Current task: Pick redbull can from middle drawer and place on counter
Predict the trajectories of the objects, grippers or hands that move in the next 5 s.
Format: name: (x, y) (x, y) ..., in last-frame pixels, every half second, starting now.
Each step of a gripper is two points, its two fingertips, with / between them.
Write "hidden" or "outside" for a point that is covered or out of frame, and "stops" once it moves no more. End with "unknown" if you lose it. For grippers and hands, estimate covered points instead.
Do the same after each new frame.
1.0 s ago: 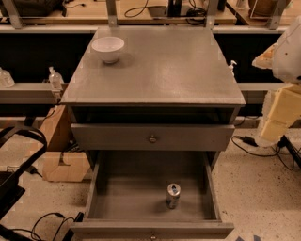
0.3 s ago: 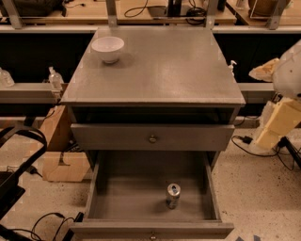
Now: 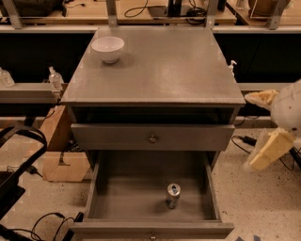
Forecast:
robot gripper: (245, 97)/(246, 169) (236, 120)/(231, 186) (230, 134)/(220, 199) (224, 140)/(213, 202) (217, 145)/(206, 204) (210, 151)/(198, 206) (200, 157)/(190, 208) (191, 162)/(182, 210) (182, 167)/(174, 213) (173, 178)/(168, 206) (170, 183)/(167, 198)

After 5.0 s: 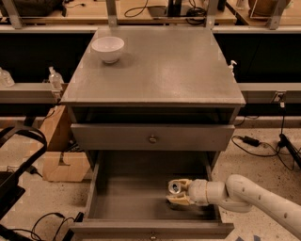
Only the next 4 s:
redbull can: (174, 195) (180, 180) (190, 152) (199, 122) (202, 97) (206, 72) (200, 64) (197, 69) (195, 71)
robot gripper: (170, 183)/(167, 198) (176, 167)/(173, 181) (186, 137)/(182, 151) (195, 104)/(191, 118) (199, 79)/(194, 92) (204, 53)/(197, 66) (197, 46)/(190, 60) (193, 52)/(187, 66) (190, 55)/(185, 68)

